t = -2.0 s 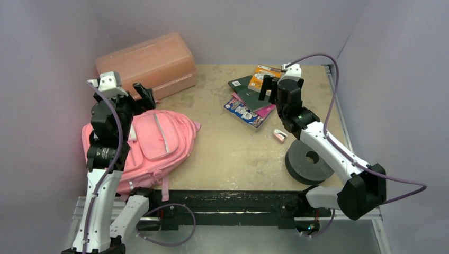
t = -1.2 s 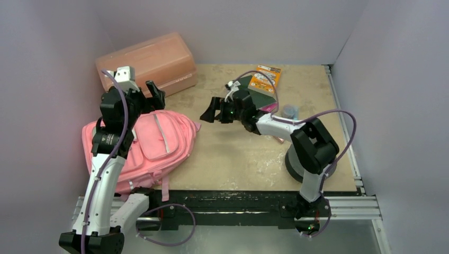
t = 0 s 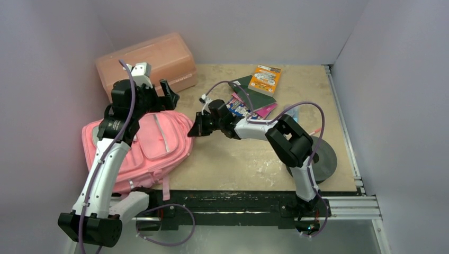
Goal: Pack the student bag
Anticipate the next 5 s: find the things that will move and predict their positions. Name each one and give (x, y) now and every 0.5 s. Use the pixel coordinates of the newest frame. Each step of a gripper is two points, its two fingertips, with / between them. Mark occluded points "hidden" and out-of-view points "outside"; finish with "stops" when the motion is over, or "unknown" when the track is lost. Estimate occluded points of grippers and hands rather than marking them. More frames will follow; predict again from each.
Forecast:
pink backpack: (138, 149) (153, 138) (161, 131) (161, 128) stops
robot's left gripper: (157, 97)/(179, 96) (180, 102)/(198, 107) (193, 112)/(210, 122) (196, 114)/(210, 122) (196, 118)/(197, 118) (186, 118)/(187, 118) (189, 118)/(191, 118) (188, 117)/(189, 118) (186, 113)/(187, 113) stops
robot's right gripper: (188, 135)/(188, 135) (201, 105)/(201, 105) (203, 100)/(203, 100) (205, 98)/(205, 98) (206, 101)/(210, 101) (192, 144)/(198, 134) (178, 161)/(181, 156) (173, 157)/(174, 155) (177, 161)/(179, 158) (178, 156)/(179, 153) (177, 155)/(180, 152)

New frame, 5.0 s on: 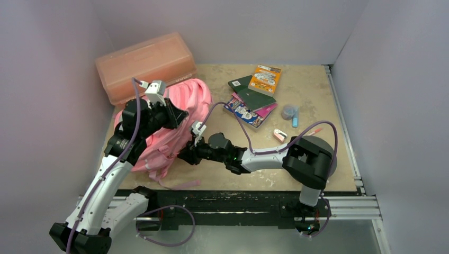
pink backpack: (161, 125) (161, 125) (161, 125) (161, 125) (161, 125) (161, 126) (162, 132) (165, 135) (168, 138) (171, 140) (174, 138)
robot's left gripper: (186, 112)/(187, 112) (186, 112)/(187, 112) (186, 112)/(187, 112) (186, 112)/(187, 112) (186, 112)/(187, 112) (185, 113)/(186, 114) (188, 125)/(189, 125) (188, 135)/(189, 135) (193, 138)/(194, 139) (191, 143)/(198, 150) (205, 129)/(217, 137)
robot's right gripper: (177, 155)/(180, 152) (175, 155)/(179, 150) (172, 158)/(173, 156) (173, 158)/(173, 157) (174, 157)/(174, 157) (179, 150)/(179, 150) (198, 133)/(198, 133) (204, 134)/(204, 134) (214, 133)/(215, 133) (225, 123)/(225, 123) (228, 125)/(228, 125)

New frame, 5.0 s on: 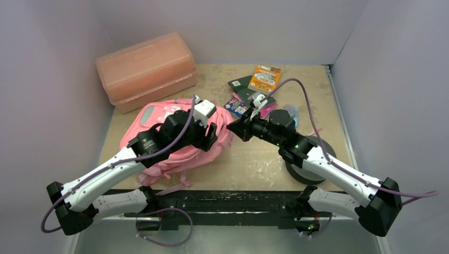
pink backpack: (174, 138) (172, 139) (171, 139) (174, 147) (177, 151) (179, 148) (171, 139) stops
robot's left gripper: (205, 129)/(216, 137) (209, 132)/(209, 133) (190, 144)/(190, 145) (169, 142)/(170, 143) (177, 137)/(178, 139) (183, 129)/(184, 129) (187, 127)/(188, 127) (196, 131)/(197, 132) (199, 132)/(200, 132) stops
robot's right gripper: (228, 125)/(228, 125) (227, 128)/(227, 128) (223, 130)/(223, 130) (221, 128)/(221, 128) (209, 120)/(209, 120) (205, 115)/(207, 114) (218, 108)/(229, 106) (257, 84)/(270, 93) (276, 83)/(285, 95) (271, 83)/(277, 95) (271, 81)/(273, 91)

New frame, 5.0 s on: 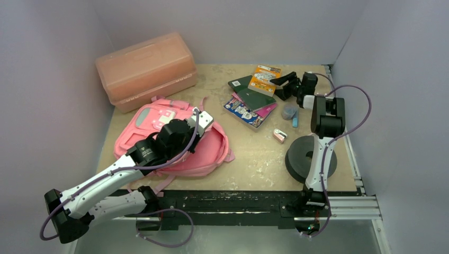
orange book: (265, 80) (264, 76) (256, 68) (226, 72) (210, 85) (201, 94) (207, 89) (204, 90) (211, 96) (243, 95) (272, 106)
robot's left gripper: (200, 133)/(201, 134) (203, 136)/(204, 137) (201, 125)/(215, 137) (182, 88)/(195, 82) (189, 94)/(194, 92) (190, 96)/(191, 95) (195, 91)/(194, 89) (192, 94)/(192, 92) (196, 101)/(197, 99) (187, 136)/(201, 129) (210, 145)/(225, 154)
robot's right gripper: (271, 81)/(273, 91) (271, 83)/(271, 85) (273, 67)/(274, 68) (229, 80)/(229, 81) (216, 92)/(215, 93) (221, 92)/(220, 97) (207, 109)/(207, 117) (218, 103)/(216, 109) (218, 105)/(217, 107) (252, 101)/(254, 103) (276, 114)/(280, 115)

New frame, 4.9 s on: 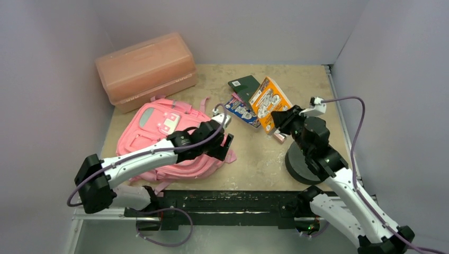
orange book: (271, 105) (278, 116) (267, 123) (244, 134) (222, 137) (194, 129) (174, 132) hidden hidden hidden hidden
robot's left gripper: (209, 143)/(225, 151) (211, 148)/(220, 156) (211, 148)/(214, 150) (193, 125)/(194, 126) (180, 119)/(181, 119) stops
robot's right gripper: (273, 112)/(276, 113) (279, 122)/(283, 123) (271, 128)/(275, 128) (254, 139)/(257, 139) (234, 136)/(236, 138) (202, 130)/(204, 133) (179, 134)/(181, 136) (173, 130)/(175, 132) (166, 133)/(170, 135) (175, 137)/(178, 139) (168, 137)/(169, 139)

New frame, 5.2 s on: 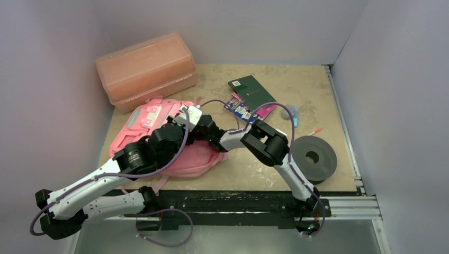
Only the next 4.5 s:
robot's left gripper: (182, 121)/(183, 121) (181, 121)/(182, 122) (180, 121)/(181, 122) (181, 122)/(182, 123) (183, 124)/(184, 125) (195, 139)/(200, 142) (230, 131)/(246, 137) (248, 116)/(263, 113) (247, 112)/(259, 106) (251, 110)/(257, 107)
robot's right gripper: (167, 137)/(171, 139) (171, 135)/(183, 139) (178, 135)/(186, 137) (174, 134)/(180, 135) (211, 123)/(223, 123) (251, 96)/(266, 102) (258, 91)/(272, 95) (261, 88)/(274, 92) (260, 94)/(271, 97) (263, 94)/(270, 96)

